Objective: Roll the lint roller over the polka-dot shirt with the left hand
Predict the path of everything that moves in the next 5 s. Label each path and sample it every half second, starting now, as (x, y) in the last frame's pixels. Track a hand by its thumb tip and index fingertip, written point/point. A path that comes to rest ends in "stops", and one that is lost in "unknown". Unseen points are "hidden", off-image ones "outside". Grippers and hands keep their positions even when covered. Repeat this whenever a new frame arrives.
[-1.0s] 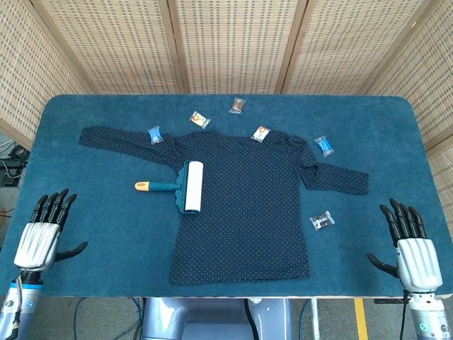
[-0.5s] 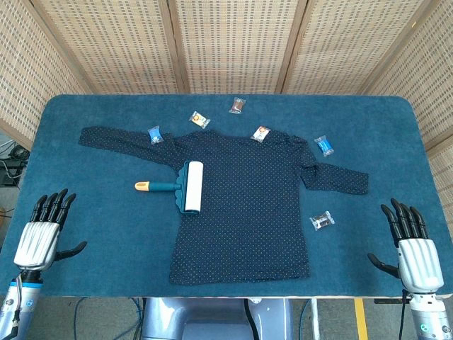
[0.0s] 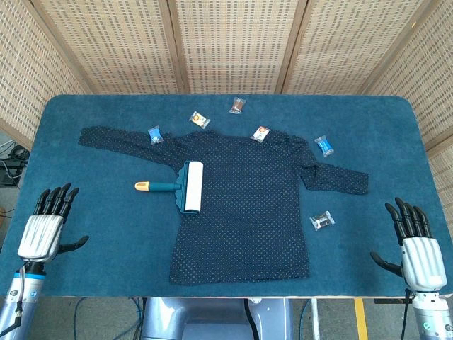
teal lint roller: (179, 187) (179, 187) (179, 187) (179, 187) (179, 187) (179, 187) (180, 182) (178, 184) (181, 188) (185, 194) (202, 196)
left robot hand: (88, 237)/(79, 188) (107, 212)/(106, 171) (133, 194)/(135, 165) (149, 193)/(153, 174) (156, 194)/(161, 179) (160, 195)/(167, 183) (159, 193)/(168, 180) (157, 190)/(169, 177) (163, 191)/(176, 177) (170, 195)/(182, 181) (188, 197)/(201, 184)
right robot hand: (371, 253)/(386, 203) (373, 252)/(389, 202) (379, 248)/(397, 199) (384, 246)/(405, 197) (387, 245)/(409, 196) (389, 244)/(413, 195) (389, 244)/(413, 195) (391, 244)/(417, 195) (393, 244)/(419, 195) (393, 243)/(420, 195) (396, 242)/(424, 194)

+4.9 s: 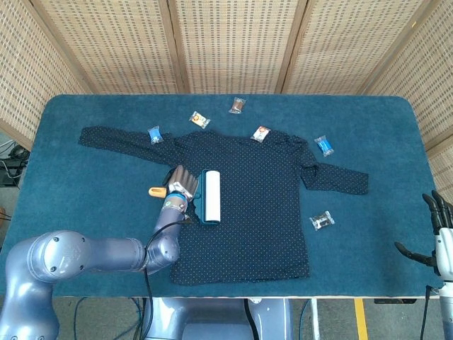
teal lint roller: (196, 196) (224, 197) (226, 200) (190, 198) (179, 197) (204, 198) (221, 203) (200, 198) (177, 187) (159, 184) (151, 188)
left robot hand: (182, 197)/(195, 183) (214, 198)/(226, 186) (215, 201)/(227, 188) (176, 199)/(189, 185) (164, 199)/(177, 185) (191, 198)/(204, 185) (209, 203)/(222, 190) (187, 199)/(200, 186) (157, 195)/(170, 178) (137, 195)/(149, 176) (129, 198)/(145, 163)
right robot hand: (395, 242)/(423, 194) (399, 242)/(428, 193) (398, 242)/(427, 193) (389, 245)/(414, 196) (387, 245)/(411, 196) (391, 243)/(416, 195) (394, 243)/(421, 195) (390, 245)/(416, 196) (386, 246)/(410, 197) (384, 246)/(407, 197) (381, 247)/(401, 198)

